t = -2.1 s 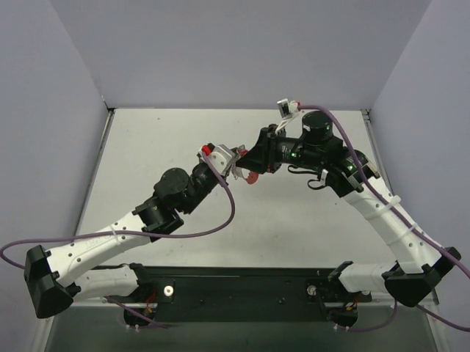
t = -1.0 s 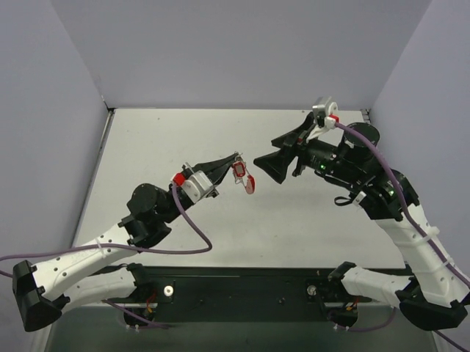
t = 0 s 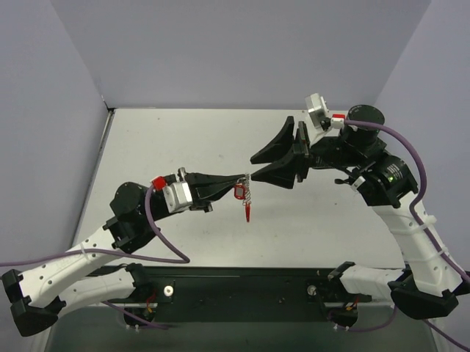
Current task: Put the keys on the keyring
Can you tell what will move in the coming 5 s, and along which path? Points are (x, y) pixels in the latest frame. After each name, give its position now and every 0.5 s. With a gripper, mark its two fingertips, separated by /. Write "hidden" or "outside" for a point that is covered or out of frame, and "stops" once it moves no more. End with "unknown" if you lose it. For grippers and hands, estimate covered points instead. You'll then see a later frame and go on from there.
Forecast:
metal keyring holder with red handle: (248, 199) (250, 198) (251, 198) (251, 198) (251, 197) (245, 194) (247, 190) (243, 186) (245, 179) stops
key with red tag: (239, 191) (241, 190) (243, 188) (243, 188) (242, 186) (244, 179) (243, 176) (240, 169) (243, 164) stops
robot's left gripper: (244, 177)/(244, 177) (247, 176)/(247, 176) (248, 175)/(248, 175) (248, 176)/(248, 176) (248, 175)/(248, 175) (231, 153)/(241, 172) (220, 146)/(233, 164) (223, 133)/(232, 148) (235, 140)/(243, 150) (241, 152)/(247, 157) (242, 153)/(242, 153)
robot's right gripper: (251, 172)/(250, 159) (250, 177)/(249, 165) (249, 177)/(248, 171) (247, 174)/(247, 173) (247, 172)/(247, 172) (245, 165)/(245, 165) (244, 163)/(244, 162) (244, 159)/(244, 159) (247, 155)/(247, 155) stops

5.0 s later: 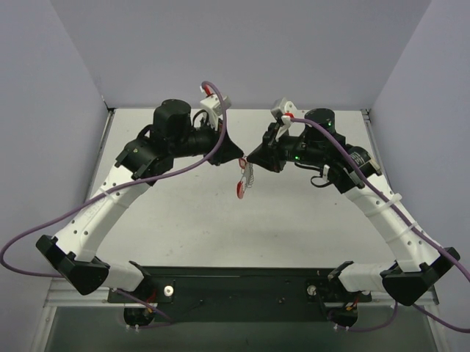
metal keyring holder with red handle: (245, 179) (245, 178) (246, 178) (247, 178) (247, 177) (247, 176) (250, 175) (249, 168) (248, 175) (253, 185) (255, 196)
key with red tag: (242, 164) (241, 164) (242, 164) (242, 163) (241, 163) (240, 163) (241, 160) (243, 155) (242, 161) (246, 174) (246, 186)
robot's left gripper: (242, 153)/(242, 153) (241, 152)/(241, 152) (240, 152)/(240, 152) (242, 154)/(242, 154) (229, 150)/(239, 157) (225, 141)/(233, 151) (224, 143)/(236, 157) (233, 158)/(251, 172) (224, 148)/(240, 165) (237, 161)/(242, 183) (248, 163)/(249, 177)
robot's right gripper: (246, 156)/(246, 156) (248, 155)/(248, 155) (248, 154)/(248, 154) (248, 154)/(248, 154) (250, 150)/(250, 150) (250, 150)/(250, 150) (250, 148)/(250, 148) (250, 143)/(250, 143) (249, 150)/(249, 150) (254, 164)/(254, 164) (254, 172)/(254, 172)

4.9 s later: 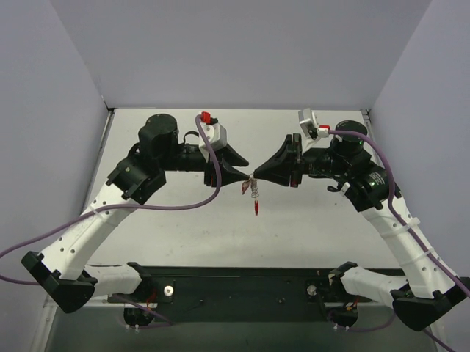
metal keyring holder with red handle: (255, 196) (254, 198) (252, 198) (256, 193) (259, 187) (254, 191) (256, 185) (260, 184) (257, 185) (254, 183) (252, 180)
key with red tag: (246, 186) (246, 186) (246, 184) (247, 180) (247, 175) (248, 176) (249, 177) (248, 176) (246, 174) (248, 171) (250, 169)
robot's left gripper: (248, 163)/(249, 177) (251, 166)/(250, 177) (254, 166)/(254, 173) (255, 171)/(255, 171) (255, 165)/(255, 165) (255, 166)/(255, 166) (254, 165)/(254, 165) (254, 165)/(254, 165) (252, 163)/(252, 163) (248, 152)/(251, 170) (240, 144)/(244, 163)
robot's right gripper: (254, 172)/(254, 172) (254, 172)/(254, 172) (254, 171)/(254, 171) (255, 169)/(255, 169) (257, 173)/(261, 157) (254, 168)/(258, 157) (255, 164)/(258, 158) (255, 164)/(258, 156) (254, 163)/(254, 163) (254, 160)/(254, 160) (256, 158)/(256, 158)

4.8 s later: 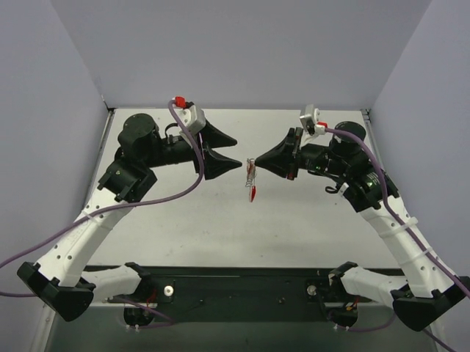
metal keyring holder with red handle: (251, 181) (254, 178) (257, 178) (255, 179) (253, 173) (263, 173) (255, 169) (257, 179) (251, 180) (245, 181) (247, 181)
key with red tag: (250, 169) (252, 167) (253, 164) (253, 164) (252, 161) (252, 157) (247, 151) (245, 165) (245, 169) (242, 170) (245, 167)
robot's left gripper: (237, 142)/(242, 163) (245, 146)/(249, 163) (251, 153)/(251, 158) (252, 157)/(252, 157) (250, 155)/(250, 155) (256, 166)/(256, 166) (250, 161)/(252, 165) (235, 137)/(240, 156) (245, 150)/(245, 163) (247, 149)/(246, 160) (248, 154)/(248, 155)
robot's right gripper: (255, 159)/(255, 159) (257, 157)/(257, 157) (257, 155)/(257, 155) (257, 154)/(257, 154) (256, 151)/(256, 151) (256, 146)/(256, 146) (257, 142)/(257, 142) (254, 153)/(254, 153) (253, 157)/(253, 157) stops

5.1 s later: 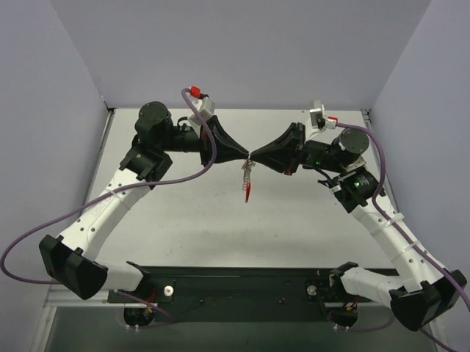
metal keyring holder with red handle: (248, 181) (259, 175) (249, 157) (245, 157) (229, 176) (227, 168) (226, 165) (230, 166) stops
key with red tag: (247, 166) (249, 164) (242, 150) (236, 150) (223, 165) (222, 162) (218, 161) (219, 161) (221, 161) (223, 158) (226, 159)
robot's left gripper: (249, 155)/(249, 155) (255, 153)/(255, 153) (247, 134)/(247, 134) (242, 133)/(242, 133) (229, 152)/(229, 152) (226, 149)/(226, 149) (223, 143)/(223, 143) (224, 146)/(224, 146) (227, 146)/(227, 146) stops
robot's right gripper: (251, 155)/(251, 155) (252, 156)/(257, 141) (259, 156)/(269, 138) (251, 168)/(267, 145) (245, 173)/(255, 155) (220, 187)/(227, 171) (213, 188)/(227, 176) (218, 179)/(229, 169) (220, 177)/(230, 167) (219, 166)/(229, 158) (223, 160)/(226, 159)

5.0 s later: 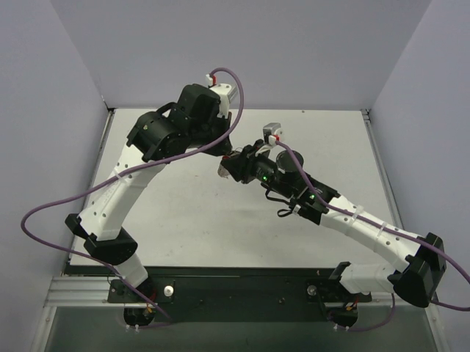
metal keyring holder with red handle: (232, 163) (228, 166) (228, 164) (229, 161) (227, 160) (226, 168) (235, 178) (257, 183) (240, 205) (229, 220) (228, 222)
key with red tag: (226, 158) (229, 166) (229, 166) (230, 165) (229, 163) (221, 163) (230, 171) (253, 183) (239, 197) (234, 209) (235, 213)
robot's left gripper: (230, 147)/(230, 147) (227, 147)/(227, 147) (228, 149)/(228, 149) (227, 149)/(227, 149) (227, 150)/(227, 150) (219, 149)/(219, 149) (229, 157)/(229, 157) (254, 169)/(254, 169) (235, 195)/(235, 195) (241, 196)/(241, 196) (234, 191)/(254, 197)
robot's right gripper: (223, 160)/(226, 159) (228, 162)/(228, 162) (229, 162)/(229, 161) (231, 158)/(231, 157) (232, 157)/(232, 156) (230, 168)/(249, 159) (249, 166)/(270, 155) (260, 166)/(283, 159) (262, 175)/(285, 169) (261, 179)/(283, 174) (266, 179)/(288, 176)

